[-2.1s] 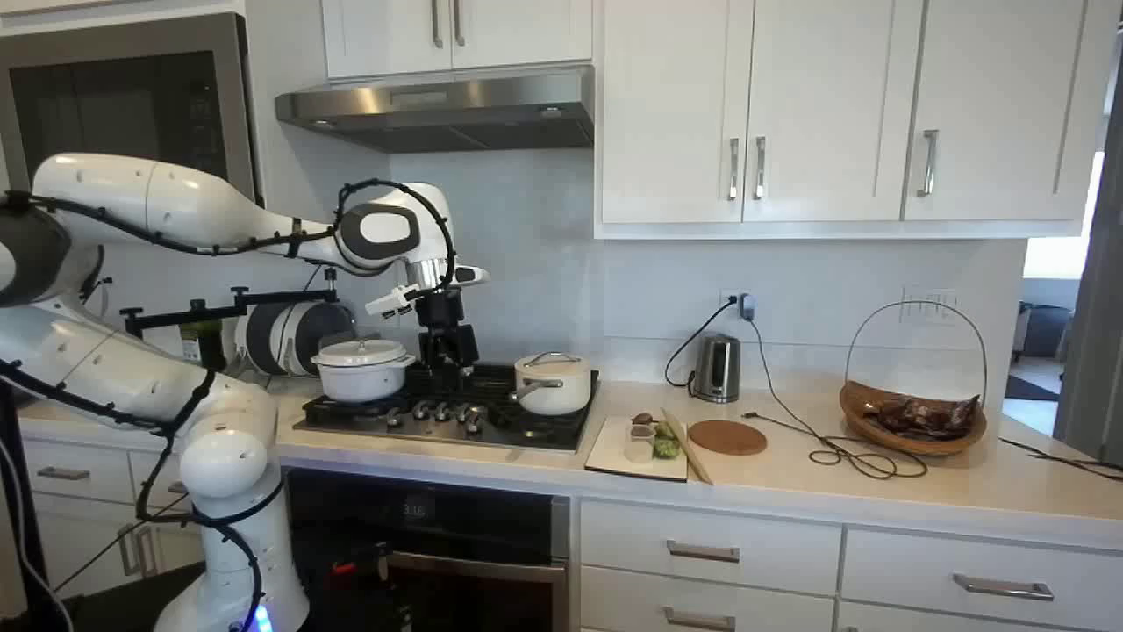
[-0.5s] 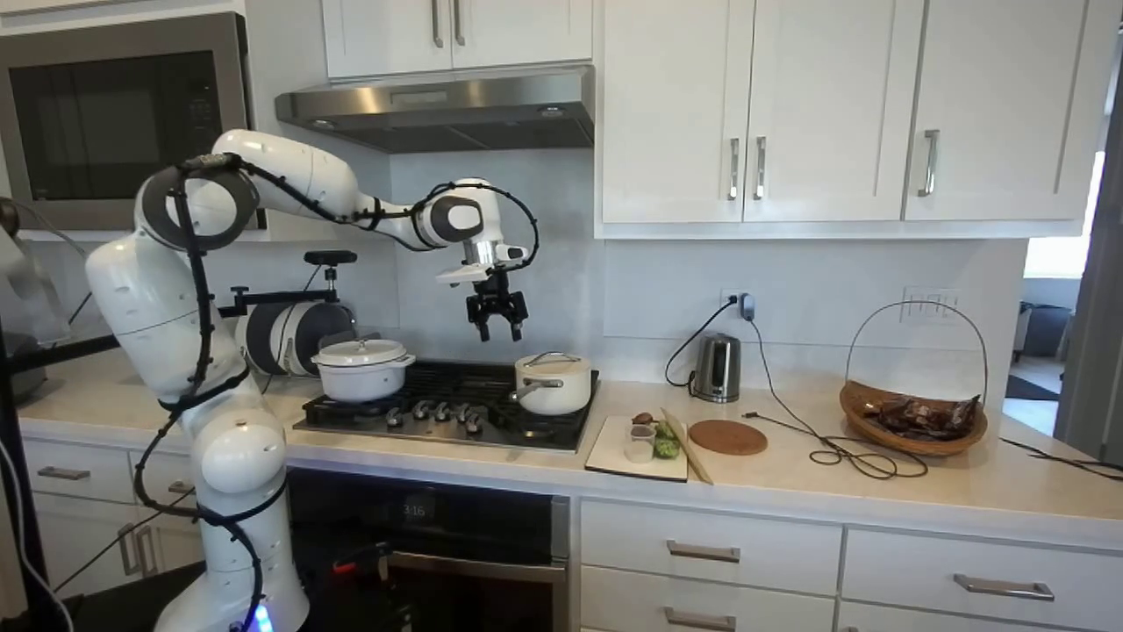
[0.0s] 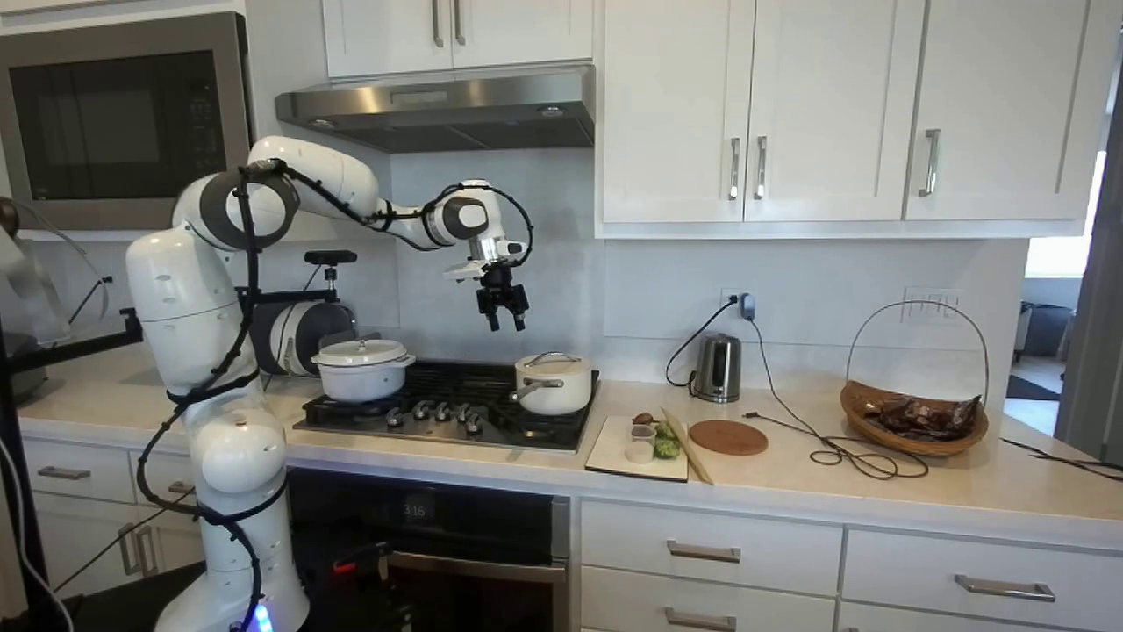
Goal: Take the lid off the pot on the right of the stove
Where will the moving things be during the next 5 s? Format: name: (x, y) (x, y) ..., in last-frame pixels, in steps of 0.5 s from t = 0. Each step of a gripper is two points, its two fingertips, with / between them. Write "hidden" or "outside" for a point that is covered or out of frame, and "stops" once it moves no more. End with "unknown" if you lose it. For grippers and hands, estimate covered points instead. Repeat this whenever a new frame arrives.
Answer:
cream pot lid with metal handle: (553, 363) (553, 363) (553, 363) (553, 363) (553, 363) (553, 363) (553, 363) (553, 363) (553, 363) (550, 359) (536, 346)
gripper: (521, 330)/(497, 330) (535, 333)/(517, 331) (550, 337)/(535, 332) (563, 344)/(549, 339) (572, 354)/(558, 349) (571, 360)/(558, 355) (567, 361)/(554, 356) (564, 362)/(558, 360) (564, 362)/(560, 361) (560, 355)/(556, 354) (547, 341)/(543, 340)

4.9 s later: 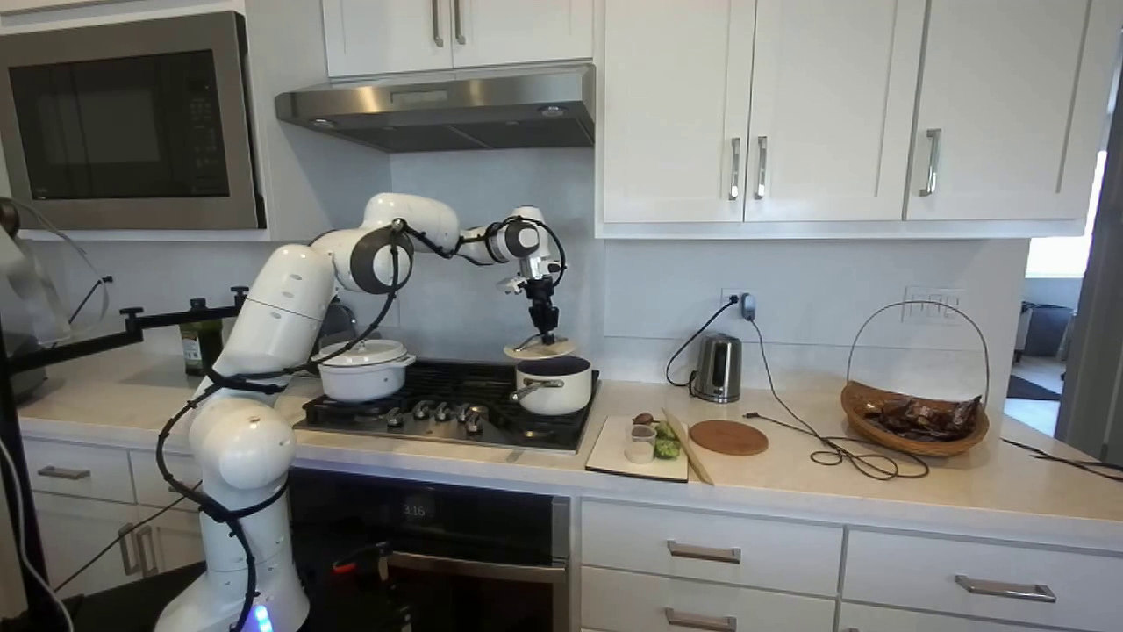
cream pot lid with metal handle: (539, 348) (527, 343) (516, 345) (506, 347) (496, 346) (485, 350) (476, 354) (474, 363) (477, 372) stops
gripper: (551, 344)/(547, 343) (538, 338)/(533, 338) (525, 341)/(518, 341) (514, 342)/(507, 342) (502, 343)/(495, 343) (493, 344)/(485, 345) (484, 348)/(477, 349) (482, 357)/(474, 358) (484, 366)/(476, 368) stops

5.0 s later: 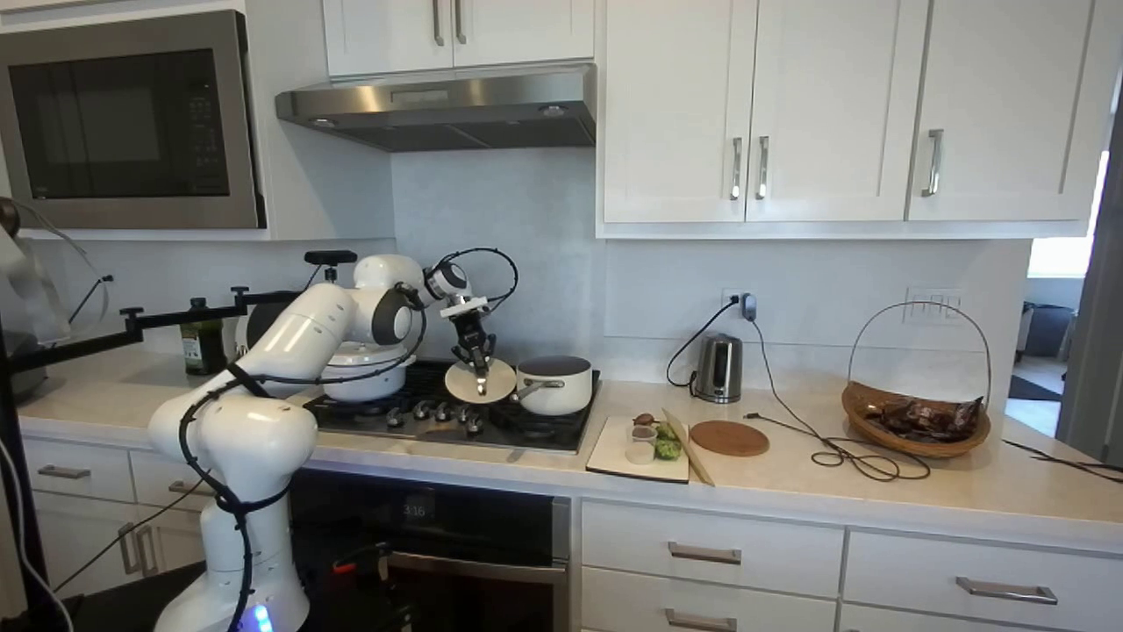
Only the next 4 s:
gripper: (487, 371)/(479, 374) (485, 375)/(477, 378) (484, 377)/(476, 380) (483, 384)/(475, 386) (483, 386)/(475, 388) (489, 383)/(472, 386) (502, 365)/(472, 369) (506, 327)/(477, 329) (509, 315)/(480, 318)

